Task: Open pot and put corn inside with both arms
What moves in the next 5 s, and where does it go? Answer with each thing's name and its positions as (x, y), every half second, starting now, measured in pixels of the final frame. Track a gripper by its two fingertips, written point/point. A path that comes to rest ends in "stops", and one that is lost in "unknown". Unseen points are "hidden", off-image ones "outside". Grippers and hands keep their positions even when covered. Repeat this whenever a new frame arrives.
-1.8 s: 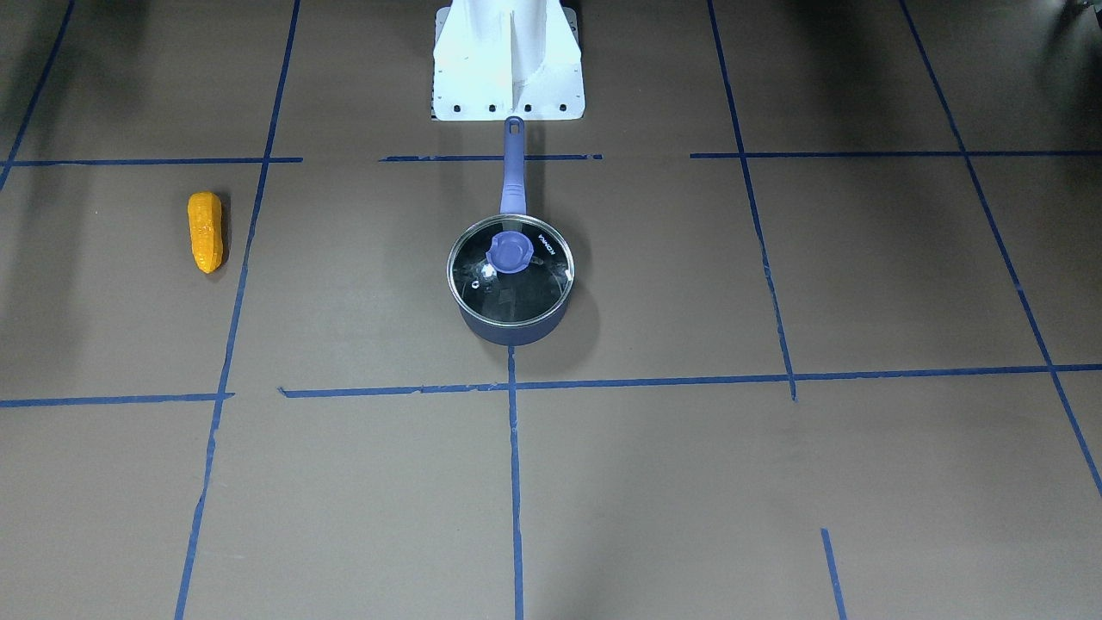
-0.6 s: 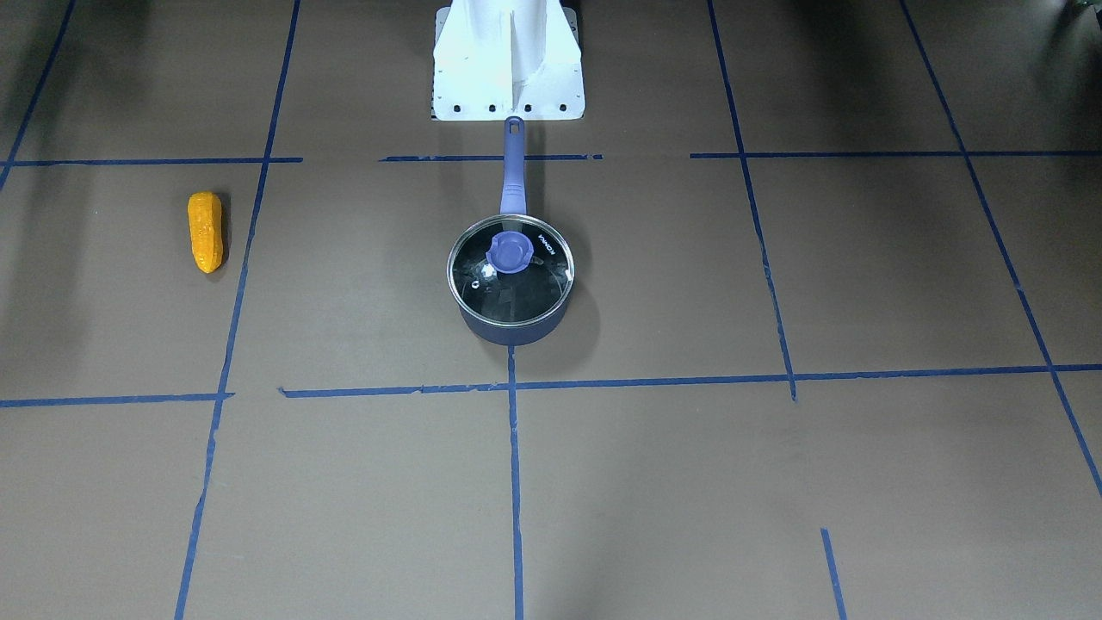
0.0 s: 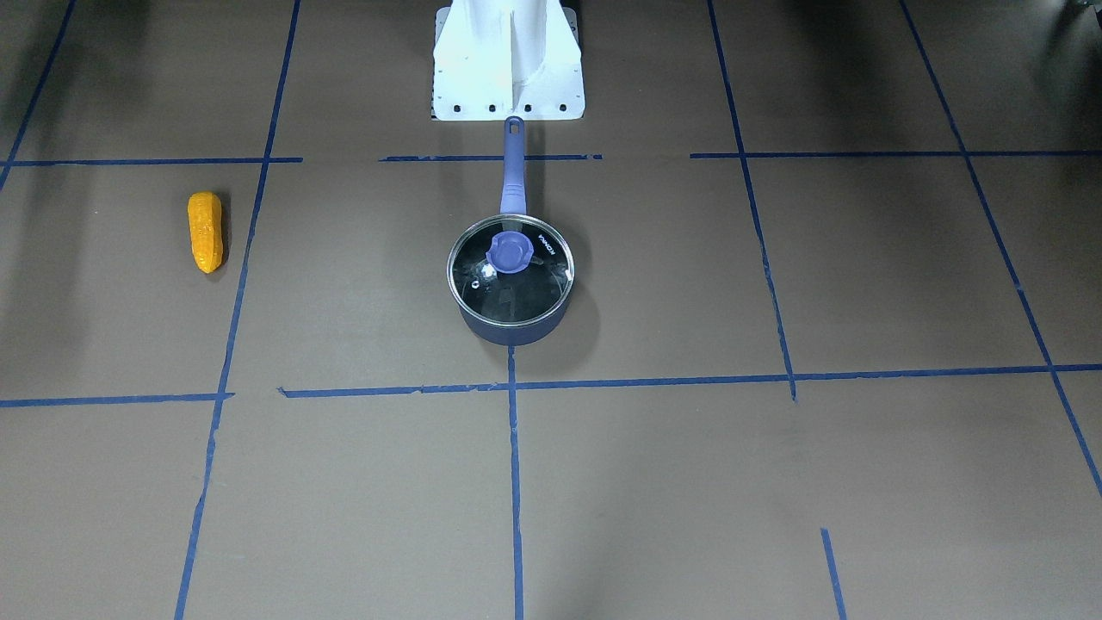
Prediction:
glass lid with blue knob: (511, 269) (511, 269) (511, 269) (511, 269) (511, 269) (511, 269) (511, 269) (511, 269) (563, 258) (628, 245) (691, 232)
robot's left gripper: outside outside/(1099, 179) (1084, 198)/(1023, 185) (872, 217)/(808, 209) (645, 218)/(579, 215) (550, 243)/(481, 245) (537, 258)/(471, 260) (539, 261)/(475, 263) (527, 262)/(482, 263) (586, 237)/(537, 236) (717, 226)/(672, 223)

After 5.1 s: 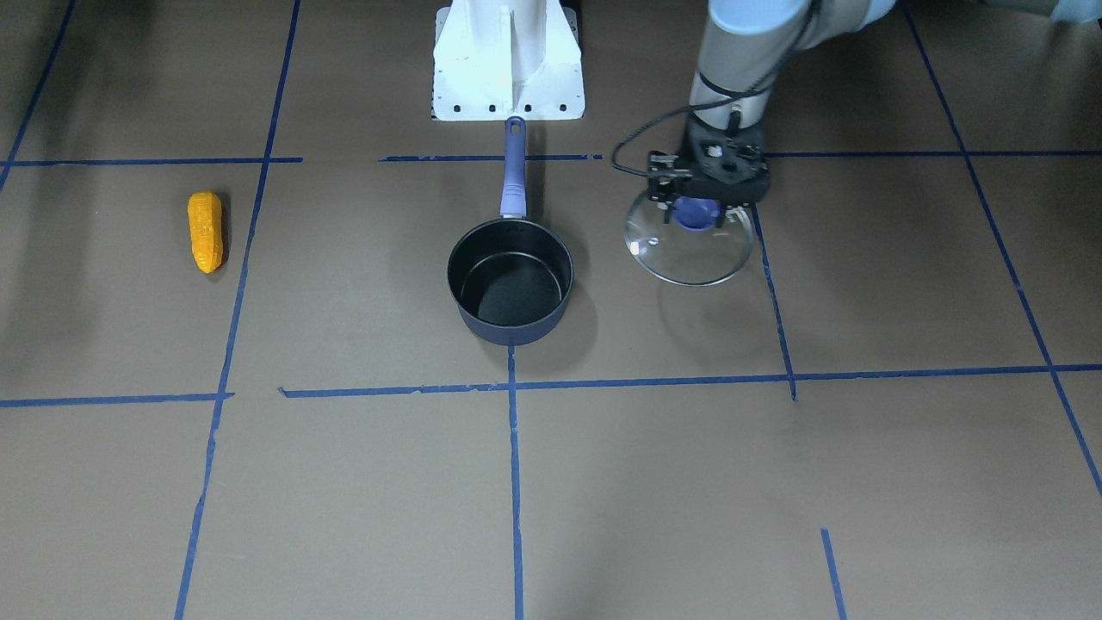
glass lid with blue knob: (691, 232) (706, 254) (706, 260) stops
yellow corn cob: (207, 231) (207, 231) (207, 231) (207, 231) (207, 231) (207, 231) (207, 231) (229, 230) (291, 229) (353, 228) (406, 236)
robot's left gripper: (732, 230)/(688, 227) (730, 249)/(690, 245) (725, 259)/(686, 256) (736, 256)/(680, 250) (806, 224)/(745, 220) (871, 212)/(808, 209) (877, 211)/(814, 208) (877, 211)/(814, 208) (876, 207)/(814, 204) (886, 202)/(822, 198) (890, 201)/(827, 197)
robot's right gripper: outside outside outside outside (18, 218)/outside (184, 222)/(125, 231) (234, 226)/(177, 234) (241, 233)/(189, 240) (232, 239)/(209, 242) (326, 233)/(303, 236) (486, 245)/(462, 244)

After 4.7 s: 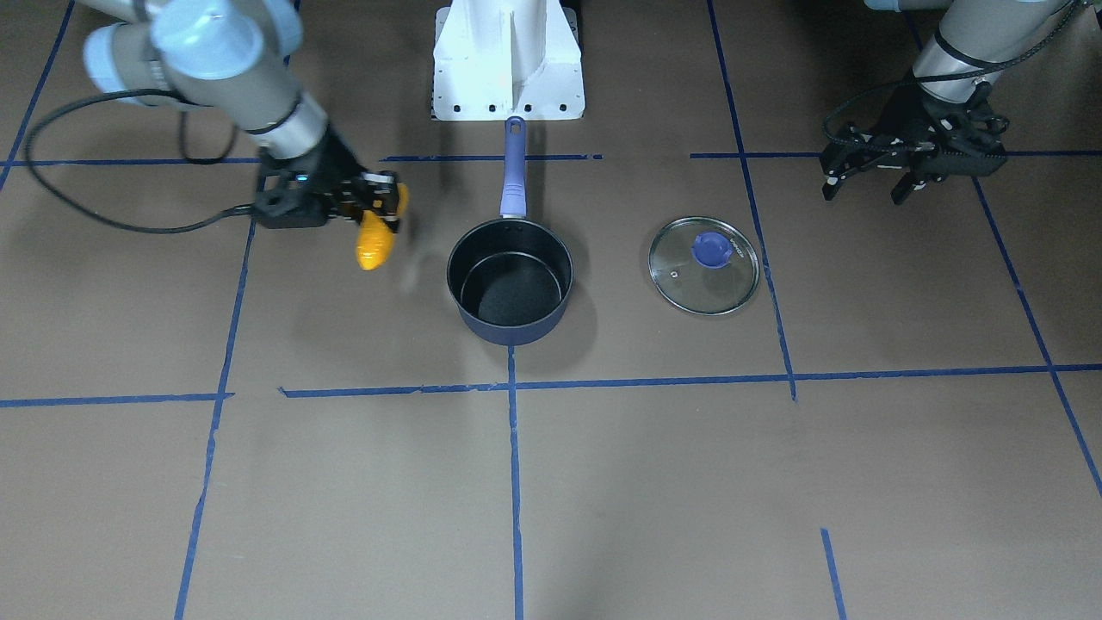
yellow corn cob: (379, 227) (425, 243) (472, 258) (507, 274) (502, 285) stops
robot's left gripper: (889, 201)/(826, 197) (890, 201)/(827, 198) (890, 202)/(826, 199) (893, 204)/(829, 202) (940, 207)/(873, 199) (1075, 213)/(1004, 199) outside/(1093, 182) outside stops
robot's right gripper: (399, 233)/(376, 234) (515, 255)/(491, 252) (535, 271)/(511, 268) (536, 270)/(497, 265) (397, 251)/(339, 246) (122, 233)/(58, 240) outside outside outside outside outside

